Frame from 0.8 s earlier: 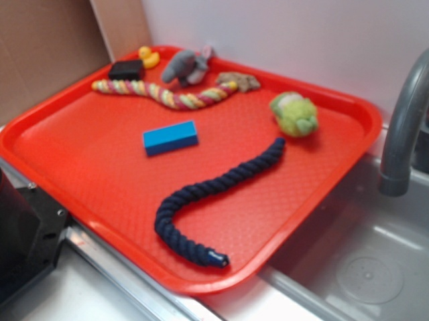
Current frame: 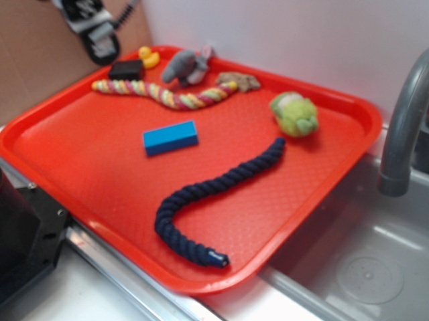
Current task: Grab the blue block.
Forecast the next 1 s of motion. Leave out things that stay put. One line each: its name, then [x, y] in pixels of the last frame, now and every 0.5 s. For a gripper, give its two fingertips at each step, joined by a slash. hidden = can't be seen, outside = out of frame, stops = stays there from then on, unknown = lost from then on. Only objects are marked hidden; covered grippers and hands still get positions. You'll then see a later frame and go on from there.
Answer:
black robot gripper: [107, 62]/[98, 35] [158, 128]/[147, 94] [179, 164]/[169, 127]

